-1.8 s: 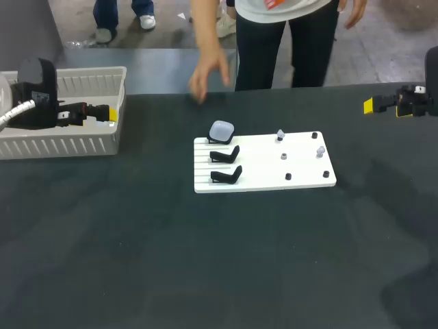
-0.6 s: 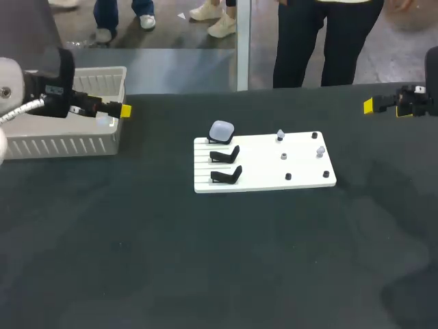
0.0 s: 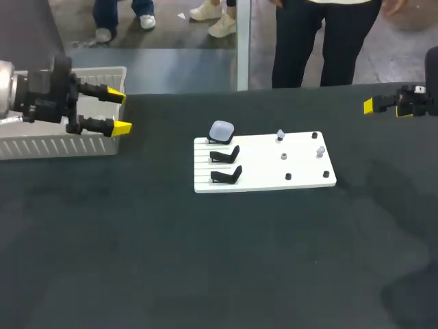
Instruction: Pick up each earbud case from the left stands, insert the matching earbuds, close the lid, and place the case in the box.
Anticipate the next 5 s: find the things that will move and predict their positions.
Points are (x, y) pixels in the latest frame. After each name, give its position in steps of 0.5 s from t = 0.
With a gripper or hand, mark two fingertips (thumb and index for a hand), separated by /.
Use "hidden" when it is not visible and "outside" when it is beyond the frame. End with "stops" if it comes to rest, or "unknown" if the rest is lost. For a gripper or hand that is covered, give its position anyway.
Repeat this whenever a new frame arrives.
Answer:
lavender earbud case: (222, 131) (222, 131) (222, 131) (222, 131) (222, 131) (222, 131) (222, 131) (222, 131) (222, 130) (221, 128) (221, 115)
hand on the left: (282, 8)/(276, 4) (283, 8)/(275, 6) (250, 16)/(246, 26) (250, 18)/(246, 28) (253, 19)/(248, 29) (257, 19)/(252, 29) stops
hand on the right: (384, 5)/(386, 16) (389, 10)/(390, 19) (359, 10)/(360, 20) (355, 12)/(357, 22) stops
robot's left gripper: (122, 99)/(128, 125) (161, 112)/(169, 139) (179, 116)/(189, 142) (185, 116)/(191, 144) (203, 117)/(206, 143) (215, 119)/(217, 144) (218, 123)/(221, 141) (222, 126)/(223, 140) (222, 129)/(223, 140) (222, 132)/(223, 138) (220, 117)/(220, 124)

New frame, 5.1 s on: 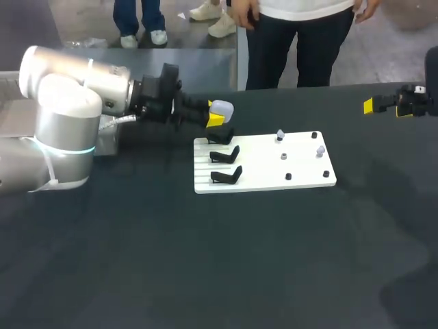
lavender earbud case: (221, 111) (235, 108) (247, 102) (255, 106) (260, 108) (257, 106) (246, 102) (236, 98) (231, 97) stops
robot's left gripper: (222, 113)/(222, 120) (235, 109)/(237, 116) (245, 103)/(248, 111) (257, 107)/(260, 115) (261, 111)/(263, 119) (253, 108)/(256, 115) (235, 102)/(236, 110) stops
robot's right gripper: (367, 110)/(398, 113) (343, 113)/(373, 112) (307, 117)/(336, 113) (281, 121)/(309, 115) (276, 115)/(301, 110) (286, 113)/(312, 103) (316, 134)/(349, 122) (323, 149)/(359, 135) (317, 147)/(337, 142) (309, 154)/(331, 148) (314, 156)/(331, 151)

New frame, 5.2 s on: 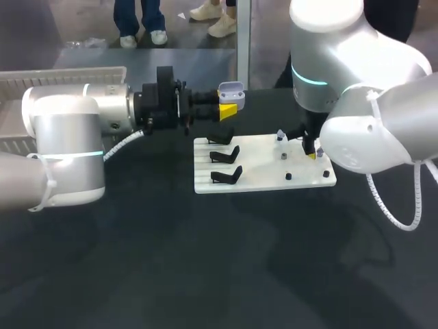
lavender earbud: (320, 151) (320, 151) (322, 150) (322, 133) (320, 115) (299, 105) (277, 95) (255, 85) (248, 87) (241, 88) (234, 90)
robot's right gripper: (316, 156)/(329, 152) (318, 156)/(330, 152) (322, 155)/(328, 153) (320, 137)/(327, 135) (319, 118)/(326, 115) (307, 116)/(315, 114) (280, 105)/(288, 106) (255, 87)/(263, 88) (238, 83)/(246, 84) (234, 87)/(241, 88) (235, 91)/(243, 92)

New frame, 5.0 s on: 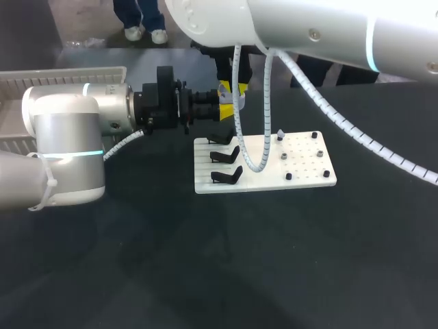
hand on the right: outside outside outside outside outside outside outside (419, 7)/(424, 15) (405, 6)/(408, 14) (388, 4)/(388, 11) (379, 2)/(378, 7)
robot's right gripper: (235, 91)/(243, 92) (236, 90)/(244, 91) (237, 92)/(244, 94) (235, 94)/(242, 96) (232, 95)/(242, 97) (215, 86)/(256, 88) (246, 102)/(291, 108) (271, 115)/(314, 125) (269, 128)/(308, 138) (263, 132)/(301, 142) (265, 134)/(293, 142)

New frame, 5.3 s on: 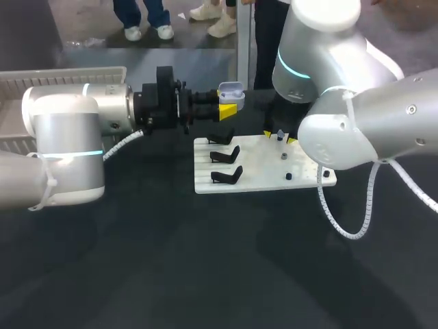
lavender earbud: (281, 134) (281, 134) (281, 134) (281, 127) (287, 119) (272, 107) (253, 94) (232, 85) (229, 88) (231, 90) (232, 90)
hand on the left: (253, 2)/(246, 4) outside (218, 19)/(215, 29) (218, 19)/(216, 29) outside outside outside outside outside outside outside
hand on the right: (373, 1)/(372, 5) (363, 10)/(363, 19) (357, 2)/(358, 8) outside outside outside outside outside outside outside outside
robot's right gripper: (272, 136)/(288, 141) (276, 138)/(288, 141) (279, 139)/(285, 140) (279, 130)/(285, 132) (284, 122)/(291, 123) (275, 114)/(282, 113) (246, 97)/(254, 95) (227, 86)/(234, 84) (224, 90)/(231, 88) (227, 92)/(234, 90) (228, 92)/(235, 89)

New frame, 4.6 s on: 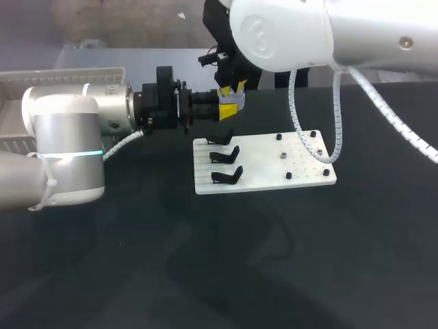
robot's right gripper: (228, 93)/(234, 90) (228, 92)/(234, 89) (226, 94)/(233, 91) (226, 96)/(232, 94) (225, 99)/(232, 96) (222, 99)/(233, 94) (222, 96)/(234, 92) (217, 82)/(229, 77) (227, 70)/(240, 66) (228, 77)/(241, 73) (228, 86)/(243, 82)

